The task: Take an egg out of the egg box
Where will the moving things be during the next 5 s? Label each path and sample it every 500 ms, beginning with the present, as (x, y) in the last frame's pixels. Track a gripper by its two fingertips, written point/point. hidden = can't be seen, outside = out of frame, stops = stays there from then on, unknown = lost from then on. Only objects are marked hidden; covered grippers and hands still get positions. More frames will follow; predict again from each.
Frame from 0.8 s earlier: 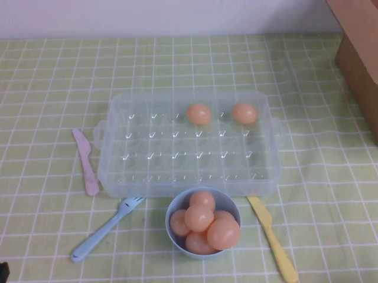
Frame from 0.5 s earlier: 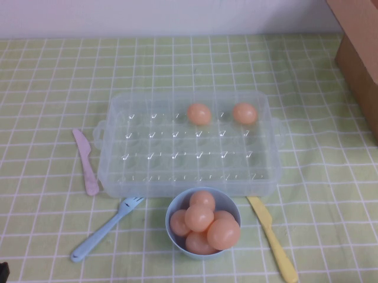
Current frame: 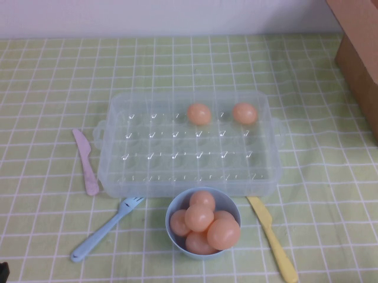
robot's right gripper: outside outside outside outside outside (362, 131)/(362, 131) (282, 118)/(284, 116) (229, 120)/(246, 102) (240, 119)/(257, 101) (236, 118)/(253, 101) (242, 119)/(252, 108)

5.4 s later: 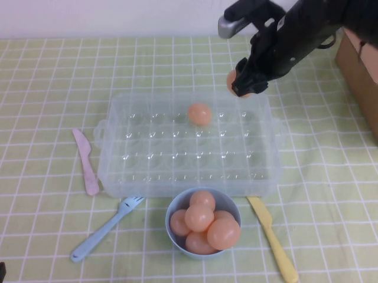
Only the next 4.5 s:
brown egg: (240, 83) (218, 151) (206, 189) (219, 195) (222, 198) stops
robot's right gripper: (238, 90)/(251, 80) (208, 179)/(219, 165) (206, 197)/(217, 181) (219, 202)/(230, 187) (212, 206)/(228, 185) (214, 167)/(218, 163) (292, 132)/(292, 132) (317, 198)/(317, 198) (345, 211)/(345, 211) outside

